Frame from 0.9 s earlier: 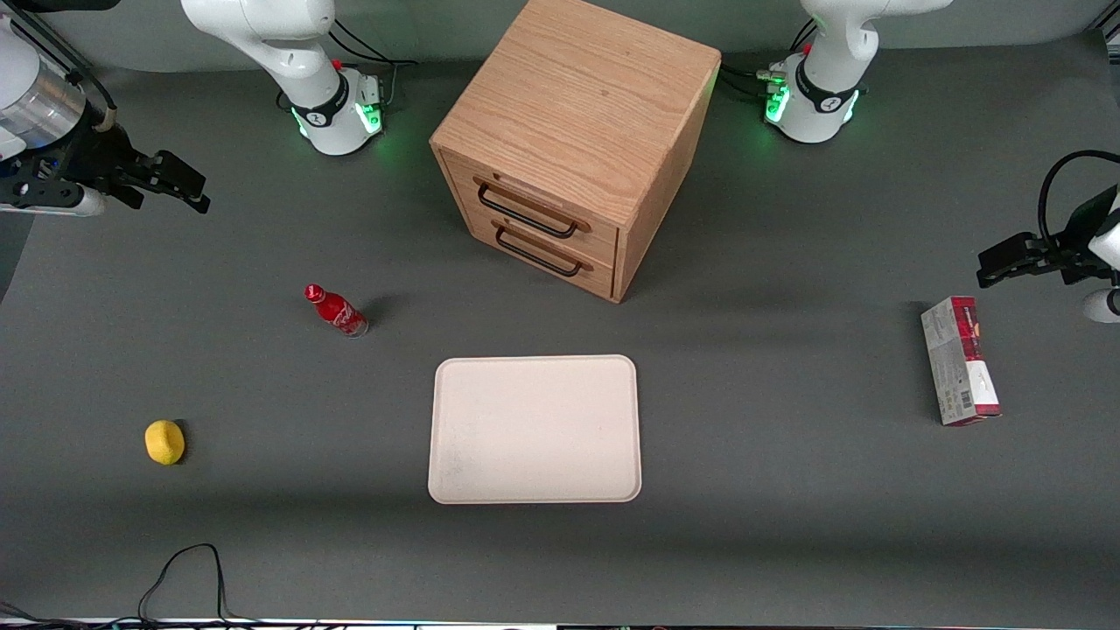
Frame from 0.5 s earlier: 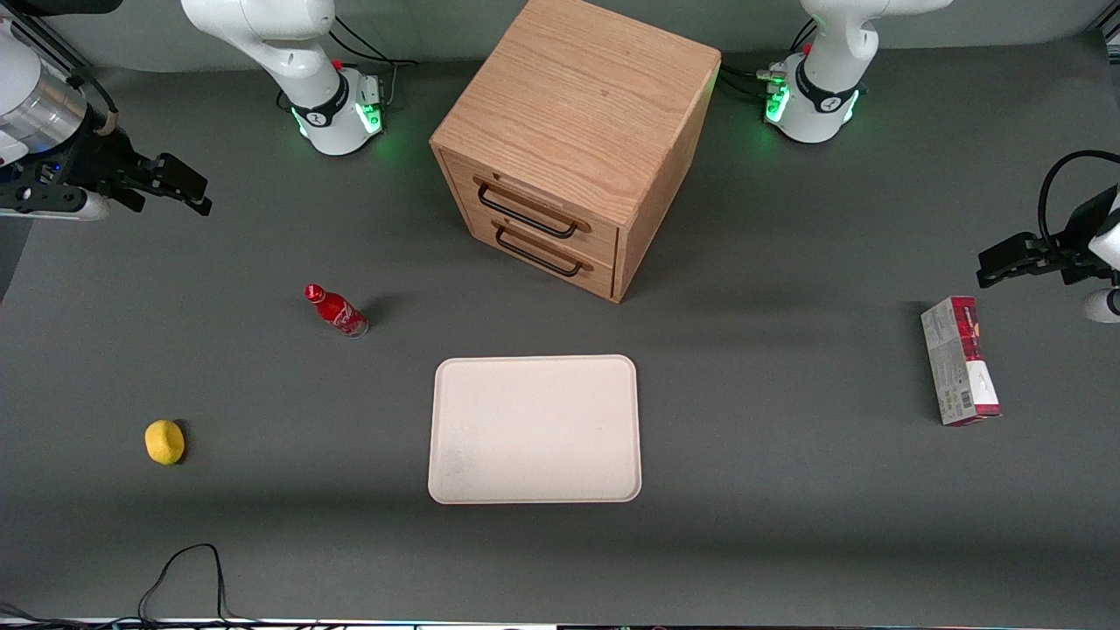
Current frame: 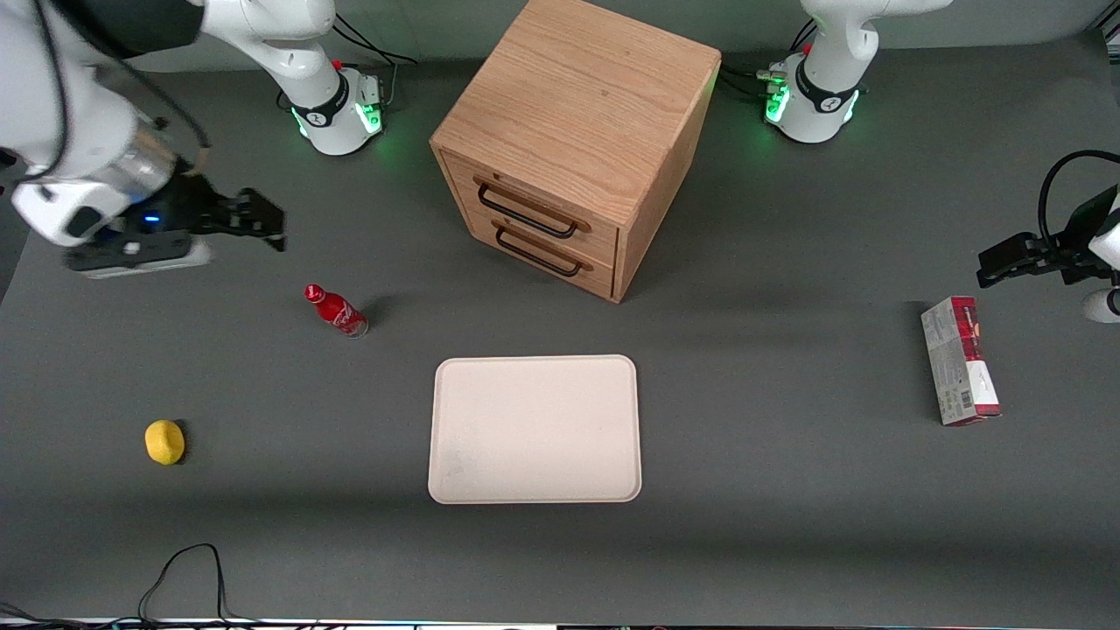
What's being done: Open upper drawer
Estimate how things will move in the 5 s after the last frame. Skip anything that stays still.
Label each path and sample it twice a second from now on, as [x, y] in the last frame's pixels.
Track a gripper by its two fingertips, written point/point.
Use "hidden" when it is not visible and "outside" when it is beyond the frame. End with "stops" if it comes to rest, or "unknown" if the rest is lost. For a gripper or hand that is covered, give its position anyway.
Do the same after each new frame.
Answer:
wooden upper drawer with black handle: [562, 157] [562, 157] [562, 157] [562, 157] [562, 157] [560, 160] [557, 166] [553, 173] [540, 199] [519, 235] [505, 261]
gripper: [216, 255]/[282, 246] [365, 228]/[422, 187] [440, 207]/[473, 151] [471, 238]/[496, 183] [488, 251]/[512, 198] [494, 260]/[517, 210] [498, 266]/[520, 216] [494, 289]/[516, 240] [484, 318]/[507, 268] [446, 362]/[473, 311] [416, 392]/[444, 341]

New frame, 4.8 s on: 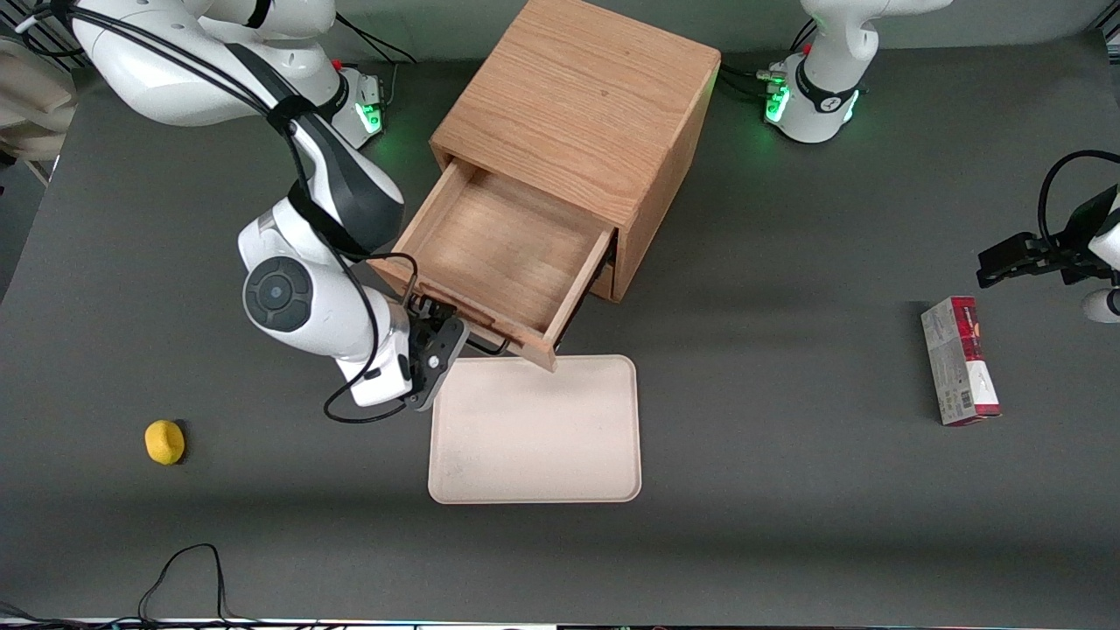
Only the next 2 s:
gripper: [425, 383]/[453, 333] [398, 404]/[430, 353] [301, 403]/[346, 350] [170, 321]/[233, 295] [145, 233]/[210, 227]

